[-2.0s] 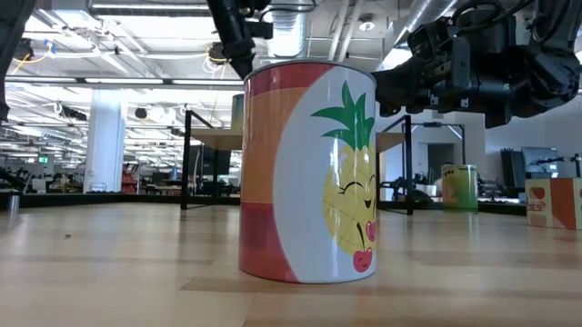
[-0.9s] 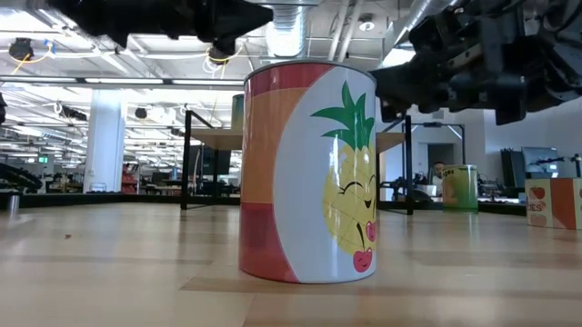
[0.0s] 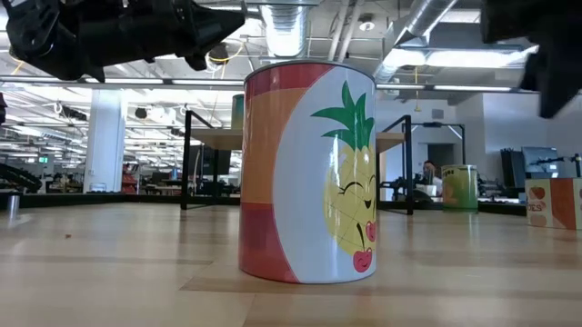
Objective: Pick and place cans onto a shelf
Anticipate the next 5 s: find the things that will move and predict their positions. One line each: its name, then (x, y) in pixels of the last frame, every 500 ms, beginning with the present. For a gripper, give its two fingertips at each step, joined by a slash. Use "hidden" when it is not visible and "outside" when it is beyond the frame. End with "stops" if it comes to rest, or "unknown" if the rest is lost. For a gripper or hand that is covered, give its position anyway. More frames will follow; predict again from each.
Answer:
red and white tomato can: (558, 203) (558, 203) (557, 203) (537, 190) (464, 141) hidden hidden hidden hidden hidden hidden
robot's left gripper: (243, 19)/(243, 19) (246, 33)/(246, 33) (247, 40)/(247, 40) (247, 42)/(247, 42) stops
robot's right gripper: (551, 114)/(547, 119) (565, 154)/(572, 153) (537, 184)/(546, 177) (535, 196)/(538, 193) (423, 91)/(423, 93) (326, 79)/(326, 79) (327, 101)/(326, 101) (331, 104)/(330, 104) (330, 105)/(330, 105) stops

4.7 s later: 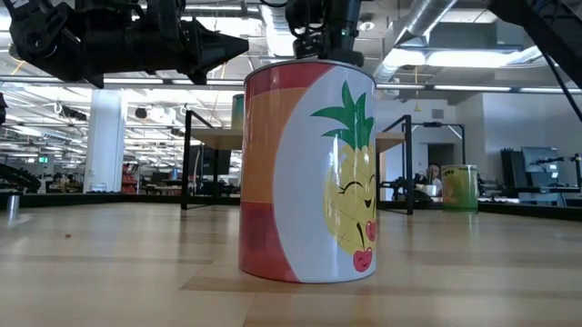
light green can of oranges: (460, 188) (460, 188) (460, 188) (460, 188) (460, 188) (460, 188) (460, 188) (463, 186) (477, 174) (490, 163) (443, 144)
robot's right gripper: (330, 111)/(329, 110) (330, 104)/(328, 103) (340, 55)/(340, 55) (383, 59)/(383, 59) (450, 102)/(450, 102) (473, 134)/(474, 133) (478, 149)/(480, 147) (459, 174)/(461, 170) (462, 170)/(463, 169) (480, 134)/(480, 134) (447, 102)/(447, 103)

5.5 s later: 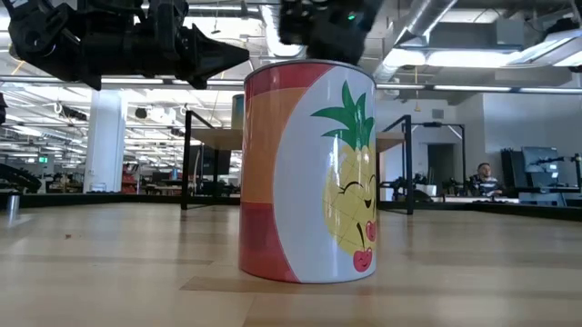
robot's left gripper: (248, 55)/(248, 55) (248, 59)/(248, 59) (248, 63)/(248, 63) (256, 60)/(256, 60) (268, 79)/(268, 79) (286, 109)/(287, 108) (286, 144)/(285, 147) (287, 143)/(286, 143) (264, 50)/(264, 50) (250, 79)/(250, 79) (252, 81)/(252, 81)
robot's right gripper: (304, 123)/(304, 123) (286, 143)/(286, 143) (306, 89)/(304, 91) (350, 106)/(350, 106) (385, 118)/(385, 119) (404, 143)/(404, 144) (402, 132)/(402, 132) (399, 114)/(399, 115) stops

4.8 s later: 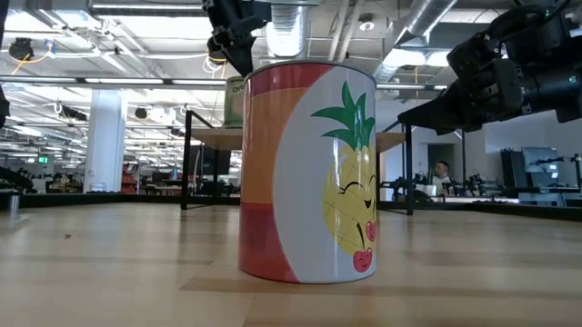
pineapple can: (308, 172) (308, 172) (308, 172) (308, 172) (308, 172) (309, 172) (309, 169) (312, 155) (326, 145) (290, 137) (248, 161)
robot's left gripper: (250, 81)/(250, 81) (252, 81)/(254, 81) (262, 58)/(262, 58) (288, 19)/(288, 18) (250, 23)/(239, 16) (274, 31)/(252, 20) (296, 97)/(279, 96) (291, 96)/(291, 96) (333, 105)/(333, 105) (291, 82)/(291, 82) (251, 130)/(251, 130)
robot's right gripper: (400, 117)/(399, 118) (400, 118)/(399, 118) (400, 118)/(399, 118) (400, 120)/(399, 120) (401, 125)/(401, 125) (401, 126)/(401, 126) (401, 125)/(401, 125) (402, 128)/(401, 128) (403, 130)/(402, 131) (403, 132)/(403, 132) (404, 137)/(403, 137)

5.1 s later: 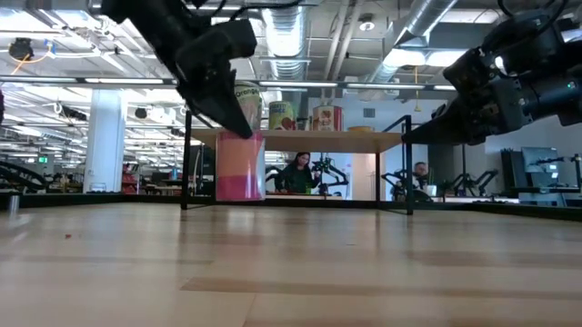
pineapple can: (240, 165) (248, 172) (260, 186) (267, 179) (275, 172) (285, 135) (290, 95) (283, 108) (284, 110) stops
robot's left gripper: (249, 136)/(249, 136) (256, 141)/(256, 141) (268, 160)/(268, 160) (275, 153)/(277, 152) (270, 161)/(271, 162) (300, 102)/(300, 102) (293, 70)/(293, 70) (292, 90)/(293, 90) (289, 92)/(290, 92) (293, 88)/(294, 88) (287, 91)/(290, 91)

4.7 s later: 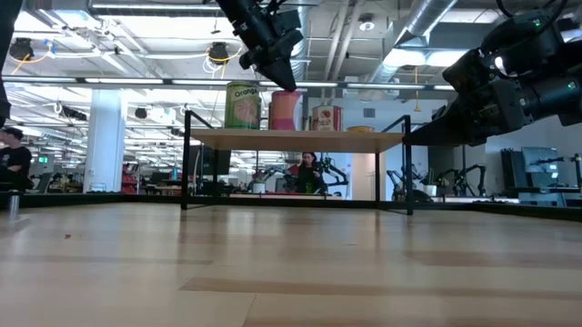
robot's left gripper: (291, 89)/(293, 89) (286, 92)/(288, 92) (299, 82)/(301, 82) (308, 95)/(310, 95) (321, 59)/(322, 59) (325, 48)/(325, 48) (278, 60)/(278, 60) (267, 79)/(267, 79) stops
robot's right gripper: (404, 139)/(403, 140) (404, 139)/(403, 140) (404, 139)/(403, 140) (404, 141)/(404, 141) (405, 144)/(405, 144) (407, 145)/(406, 146) (456, 137)/(456, 137) outside outside outside (555, 174)/(552, 173)

